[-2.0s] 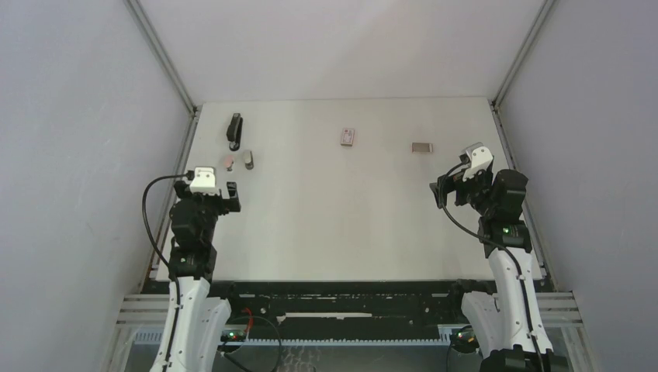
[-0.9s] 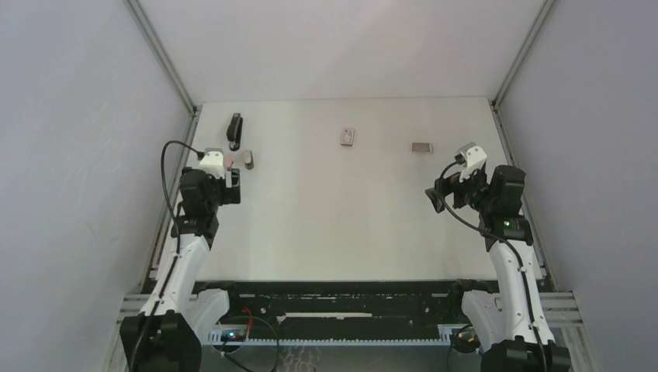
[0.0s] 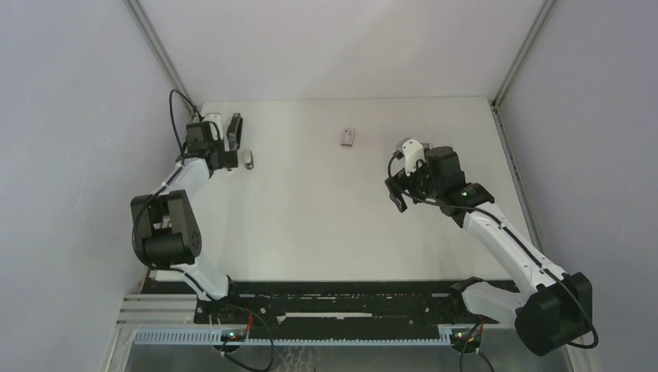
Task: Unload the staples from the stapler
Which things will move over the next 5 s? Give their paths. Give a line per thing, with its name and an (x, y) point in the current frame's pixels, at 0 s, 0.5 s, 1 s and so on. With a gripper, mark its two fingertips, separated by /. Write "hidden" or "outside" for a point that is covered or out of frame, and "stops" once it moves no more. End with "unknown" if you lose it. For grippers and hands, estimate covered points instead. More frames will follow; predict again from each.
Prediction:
pink and white mini stapler: (229, 163) (229, 163) (229, 163) (229, 163) (229, 163) (229, 163) (228, 164) (232, 167) (258, 169) (295, 169) (322, 168)
robot's left gripper: (204, 161)/(231, 160) (209, 158)/(232, 155) (213, 161)/(232, 158) (215, 161)/(231, 158) (218, 160)/(230, 158) (223, 161)/(231, 160) (224, 162)/(229, 161) (223, 161)/(229, 160) (259, 162)/(265, 162) (300, 162)/(305, 161) (321, 161)/(325, 159)
robot's right gripper: (390, 197)/(414, 177) (390, 197)/(413, 176) (390, 197)/(413, 176) (390, 196)/(413, 175) (391, 196)/(414, 174) (391, 195)/(415, 174) (391, 195)/(415, 174) (391, 196)/(414, 175) (383, 201)/(404, 179) (358, 181)/(378, 168) (335, 175)/(354, 170)

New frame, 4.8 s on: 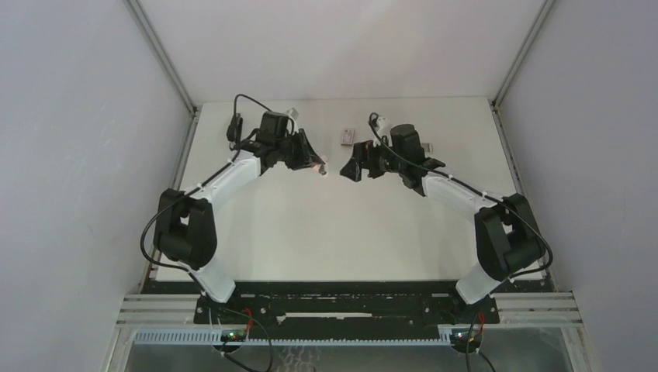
pink and white mini stapler: (321, 169) (326, 168) (330, 168) (332, 170) (334, 172) (335, 172) (336, 172) (344, 173) (353, 179) (358, 180) (360, 182)
robot's left gripper: (316, 163)/(321, 161) (324, 163)/(329, 161) (327, 163)/(332, 161) (330, 164)/(334, 162) (331, 167)/(336, 165) (331, 168)/(336, 166) (329, 169)/(338, 165) (319, 159)/(342, 159) (337, 160)/(354, 179) (345, 169)/(361, 192) (344, 170)/(358, 191)
robot's right gripper: (340, 173)/(360, 166) (329, 177)/(347, 176) (329, 176)/(343, 177) (330, 174)/(343, 175) (334, 173)/(342, 174) (336, 173)/(341, 174) (338, 172)/(341, 173) (347, 172)/(350, 172) (355, 184)/(358, 184) stops

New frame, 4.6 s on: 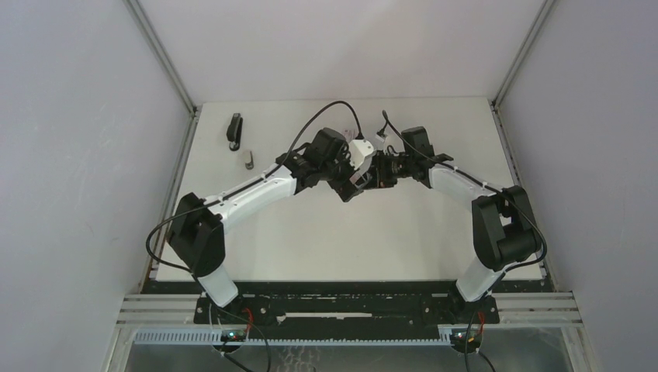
pink and white mini stapler: (359, 181) (360, 182) (362, 184) (361, 183) (359, 182) (358, 185) (357, 189) (355, 193) (354, 211) (371, 229) (379, 237)
robot's left gripper: (343, 169)/(360, 192) (345, 171)/(358, 190) (339, 168)/(351, 183) (334, 162)/(349, 180) (332, 164)/(348, 182) (338, 169)/(348, 188) (342, 179)/(347, 191) (345, 184)/(347, 188) (344, 187)/(346, 193) (338, 182)/(344, 194) (322, 179)/(333, 195)
robot's right gripper: (358, 187)/(361, 187) (359, 186)/(362, 186) (363, 187)/(365, 187) (363, 190)/(365, 190) (365, 190)/(368, 189) (363, 193)/(366, 192) (362, 197)/(364, 196) (360, 200)/(362, 199) (360, 200)/(362, 199) (367, 201)/(372, 195) (378, 237)/(380, 217)

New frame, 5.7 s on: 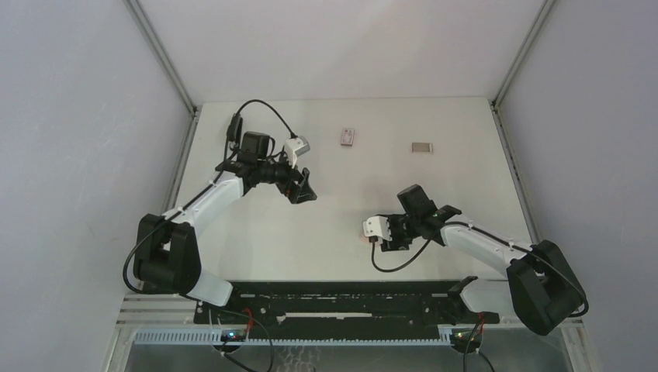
pink and white mini stapler: (379, 237) hidden hidden hidden (367, 224) (365, 222) (362, 220) (361, 217) stops
robot's right gripper: (384, 246)/(381, 231) (381, 246)/(378, 232) (381, 248)/(378, 238) (379, 246)/(377, 239) (369, 231)/(368, 224) (362, 216)/(362, 212) (359, 217)/(359, 214) (359, 218)/(360, 216) (359, 215)/(360, 214) (356, 204)/(357, 204) (357, 210)/(360, 210)

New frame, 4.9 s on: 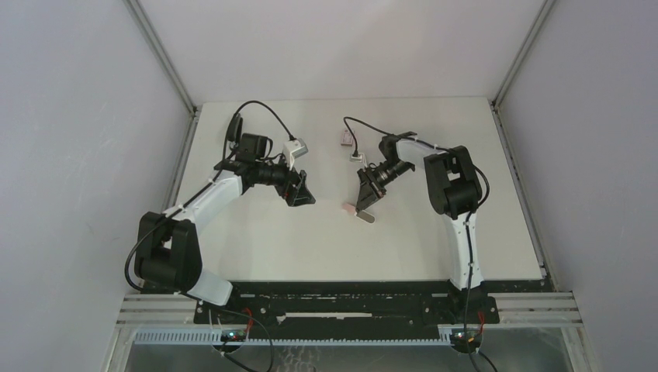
pink and white mini stapler: (359, 213) (359, 214) (359, 214) (359, 213) (359, 212) (358, 204) (356, 202) (357, 212) (362, 205) (366, 196) (367, 192)
robot's left gripper: (304, 183)/(315, 200) (304, 183)/(315, 200) (304, 184)/(315, 201) (300, 182)/(311, 198) (299, 182)/(311, 197) (299, 182)/(311, 197) (300, 183)/(311, 199) (300, 185)/(311, 200) (300, 185)/(311, 200) (309, 174)/(323, 197) (327, 186)/(344, 209)
robot's right gripper: (357, 210)/(359, 210) (358, 211)/(361, 210) (360, 214)/(364, 202) (354, 229)/(358, 211) (352, 218)/(354, 211) (353, 212)/(355, 206) (352, 205)/(354, 204) (354, 208)/(355, 208) (355, 208)/(357, 208) (360, 187)/(361, 190) (365, 182)/(366, 186)

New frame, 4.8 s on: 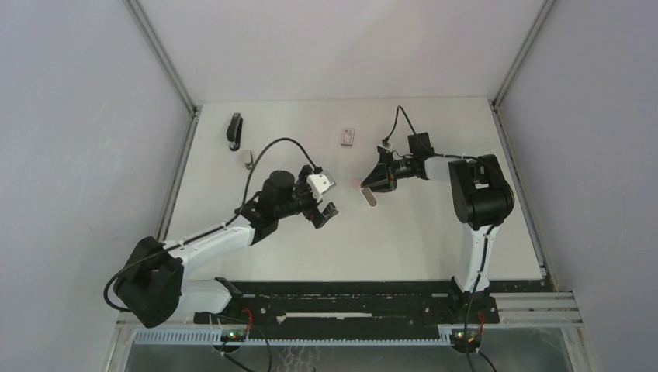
robot's left gripper: (322, 186)/(338, 210) (336, 188)/(357, 210) (341, 188)/(362, 209) (339, 185)/(361, 205) (338, 184)/(360, 203) (333, 177)/(358, 194) (324, 171)/(349, 186) (324, 173)/(348, 191) (312, 172)/(333, 192) (326, 189)/(341, 212) (330, 193)/(342, 214)
robot's right gripper: (362, 185)/(363, 189) (366, 181)/(366, 185) (365, 181)/(366, 185) (356, 187)/(357, 191) (353, 189)/(354, 192) (354, 189)/(355, 192) (358, 186)/(358, 190) (360, 185)/(361, 188) (362, 198)/(364, 202) (363, 197)/(369, 200) (353, 201)/(363, 198)

